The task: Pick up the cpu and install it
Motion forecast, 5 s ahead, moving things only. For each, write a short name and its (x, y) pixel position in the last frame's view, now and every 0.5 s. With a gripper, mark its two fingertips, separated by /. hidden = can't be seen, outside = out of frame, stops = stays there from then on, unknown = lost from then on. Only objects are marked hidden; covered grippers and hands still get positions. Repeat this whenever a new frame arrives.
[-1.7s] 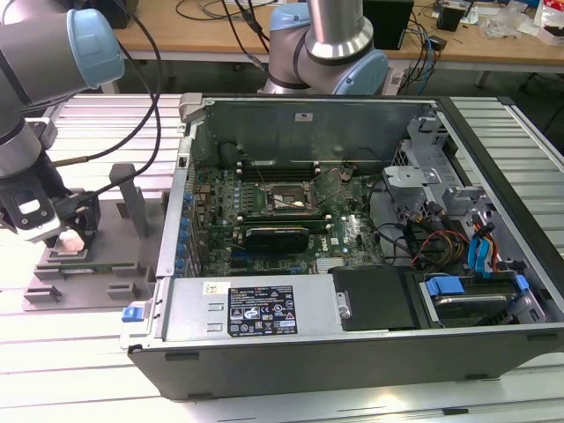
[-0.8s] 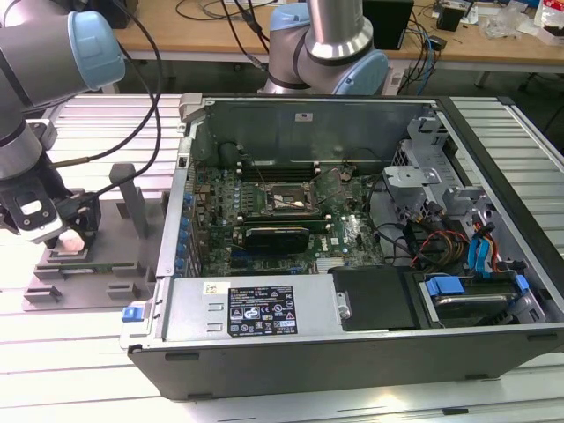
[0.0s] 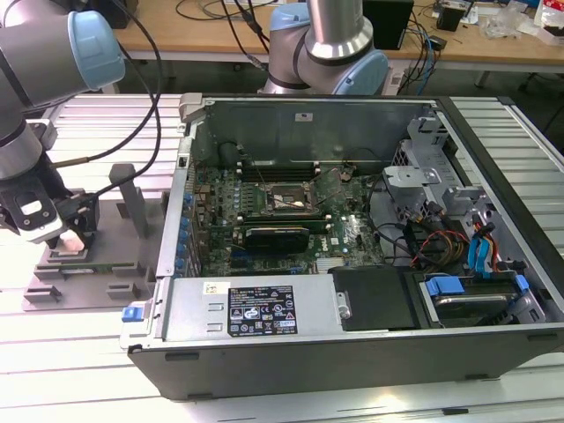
square silver CPU: (70, 245) (67, 240) (65, 237) (63, 234) (60, 231) (57, 227) (55, 225) (53, 223) (51, 220) (48, 217) (46, 214)
gripper: (94, 244)/(65, 246) (92, 241)/(63, 243) (89, 237)/(60, 239) (89, 237)/(60, 238) (87, 233)/(57, 235) (84, 229)/(54, 231) (83, 226)/(52, 228) (81, 223)/(50, 225) (80, 221)/(48, 223) (78, 219)/(47, 221) (77, 217)/(45, 218)

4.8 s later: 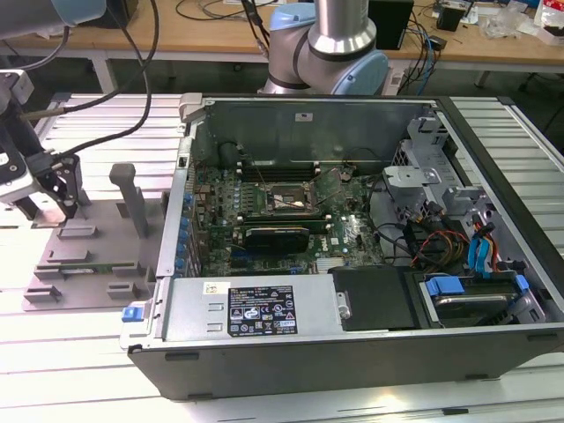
square silver CPU: (47, 215) (46, 213) (45, 211) (43, 208) (42, 205) (40, 202) (38, 199) (36, 197) (34, 192) (31, 189) (29, 185)
gripper: (77, 217)/(45, 219) (76, 215)/(44, 217) (75, 213)/(43, 215) (73, 210)/(40, 212) (71, 207)/(38, 209) (69, 204)/(36, 206) (67, 201)/(34, 203) (65, 198)/(32, 200) (64, 196)/(29, 198) (62, 192)/(27, 194) (60, 190)/(25, 192)

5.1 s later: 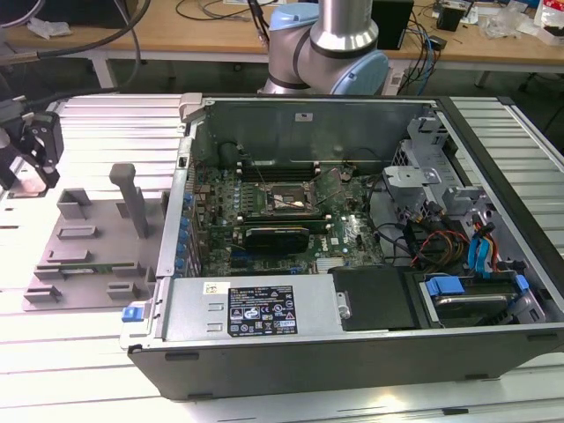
square silver CPU: (28, 184) (26, 182) (25, 180) (24, 178) (23, 175) (21, 172) (18, 167) (15, 163) (11, 156) (7, 151) (4, 145)
gripper: (60, 189)/(25, 191) (58, 186)/(22, 188) (57, 185)/(21, 187) (56, 183)/(20, 185) (55, 182)/(19, 183) (53, 178)/(17, 180) (51, 175)/(14, 177) (48, 171)/(11, 172) (44, 164)/(6, 166) (41, 159)/(2, 161) (37, 154)/outside

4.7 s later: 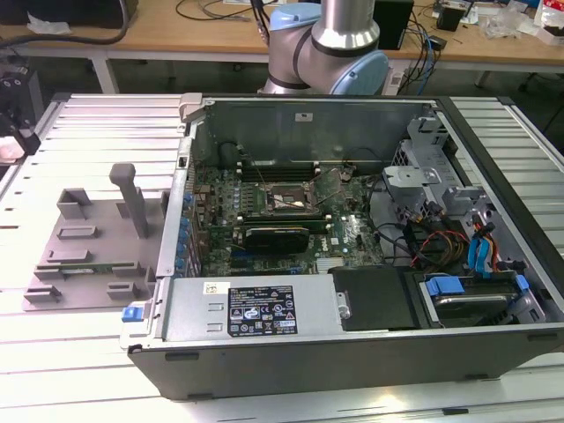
square silver CPU: (6, 149) (2, 142) (1, 136) (0, 132) (2, 129) (14, 129) (26, 129) (38, 129) (50, 129) (61, 129) (72, 129)
gripper: (40, 157)/(1, 159) (36, 151)/outside (33, 147)/outside (28, 139)/outside (27, 136)/outside (35, 136)/outside (49, 136)/(8, 138) (62, 136)/(21, 138) (78, 136)/(38, 138) (92, 136)/(52, 137) (103, 136)/(63, 137)

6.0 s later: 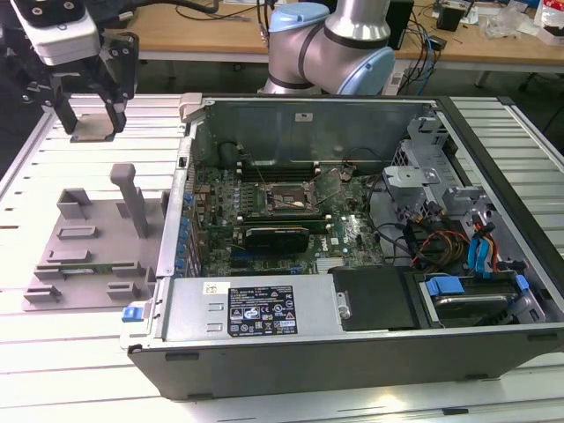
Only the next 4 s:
square silver CPU: (93, 129) (106, 128) (121, 128) (132, 128) (143, 128) (153, 128) (175, 127) (194, 127) (210, 127)
gripper: (123, 135)/(84, 137) (132, 135)/(93, 137) (147, 135)/(108, 137) (157, 135)/(119, 137) (169, 135)/(131, 136) (178, 135)/(140, 136) (194, 134)/(157, 136) (212, 134)/(175, 136) (230, 134)/(193, 136)

